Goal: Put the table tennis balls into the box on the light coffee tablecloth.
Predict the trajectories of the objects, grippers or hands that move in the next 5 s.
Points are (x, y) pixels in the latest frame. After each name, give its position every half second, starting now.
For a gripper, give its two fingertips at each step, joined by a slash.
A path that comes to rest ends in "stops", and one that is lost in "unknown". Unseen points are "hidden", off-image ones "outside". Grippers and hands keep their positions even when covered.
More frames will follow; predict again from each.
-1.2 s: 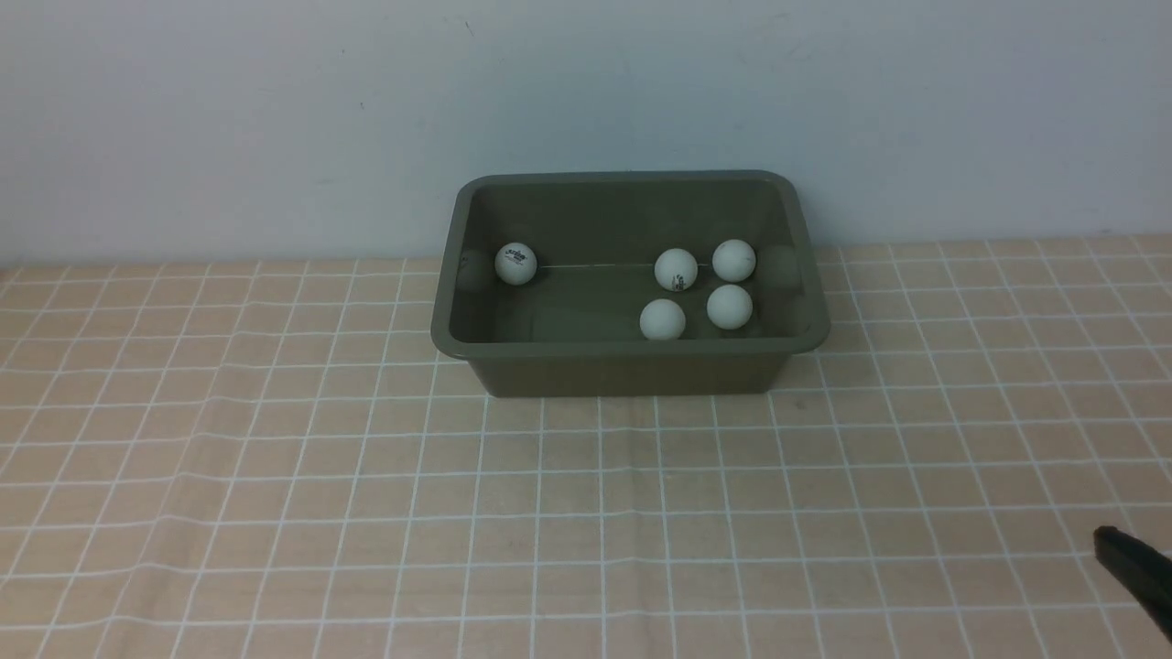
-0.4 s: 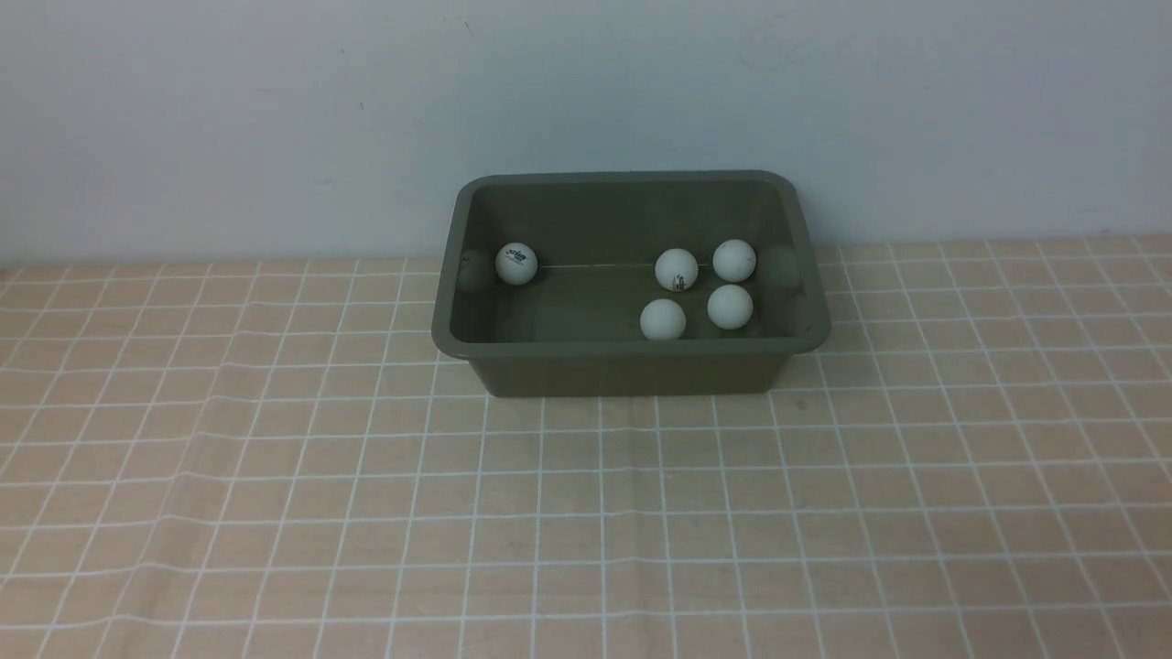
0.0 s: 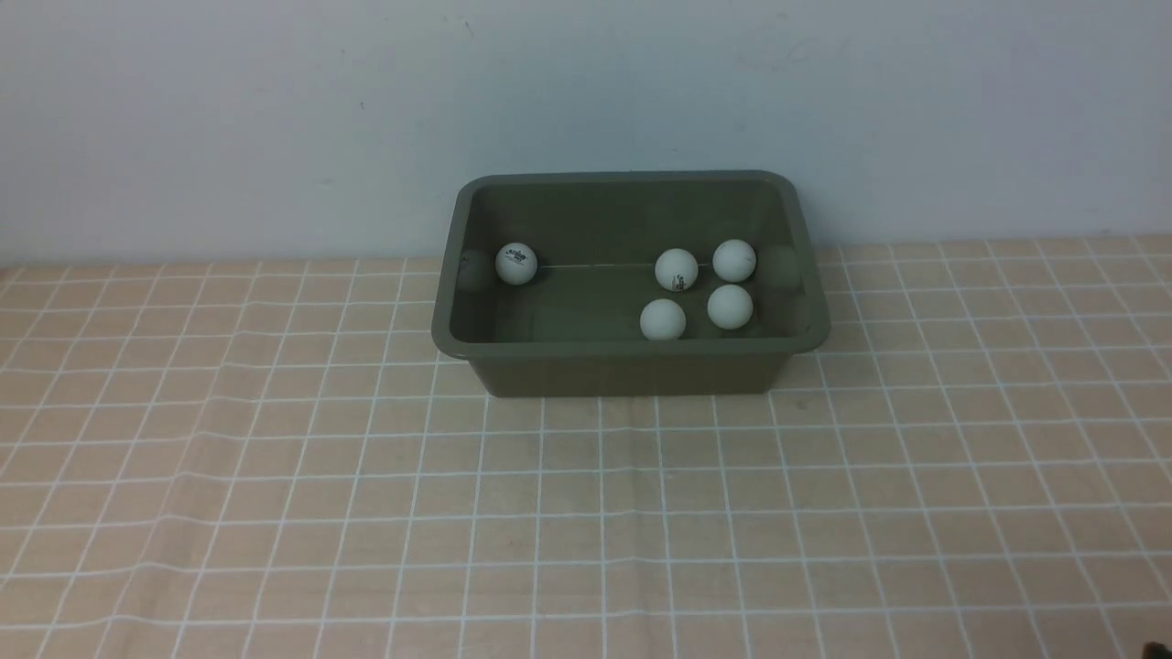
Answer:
robot's left gripper: outside outside outside outside (58, 3)/(149, 38) outside outside/(61, 566) outside outside outside outside

